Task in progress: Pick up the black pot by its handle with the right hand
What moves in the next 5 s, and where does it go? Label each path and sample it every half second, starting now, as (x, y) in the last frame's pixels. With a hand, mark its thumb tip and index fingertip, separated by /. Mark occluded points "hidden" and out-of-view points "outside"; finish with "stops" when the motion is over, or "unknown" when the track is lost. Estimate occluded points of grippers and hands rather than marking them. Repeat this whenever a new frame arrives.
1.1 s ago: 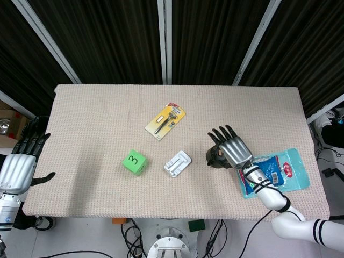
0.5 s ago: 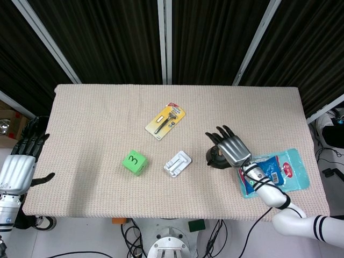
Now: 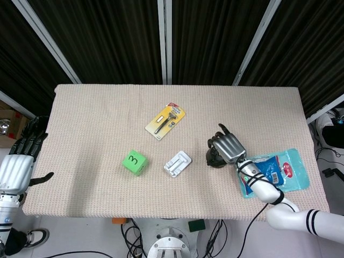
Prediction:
black pot: (218, 156) (218, 157) (217, 158) (216, 161) (216, 162) (216, 163) (216, 165) (217, 163) (219, 160) (219, 153) (217, 154)
right robot hand: (209, 163)/(210, 145) (209, 163)/(211, 147) (210, 162)/(213, 150) (211, 161)/(215, 152) (212, 162)/(216, 152) (211, 163)/(214, 155) (211, 166)/(214, 156) (213, 163)/(216, 153) (214, 159)/(219, 148) (214, 154)/(218, 145) (210, 144)/(218, 140)

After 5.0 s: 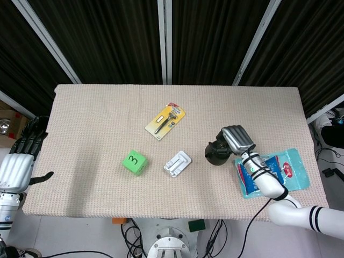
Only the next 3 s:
black pot: (217, 154) (219, 154) (225, 150) (227, 148) (231, 144) (234, 139) (235, 137)
right robot hand: (210, 144)/(218, 140) (213, 138)/(219, 140) (215, 138)/(220, 140) (215, 137)/(220, 139) (217, 136)/(221, 137) (220, 134)/(223, 136) (221, 133)/(224, 135)

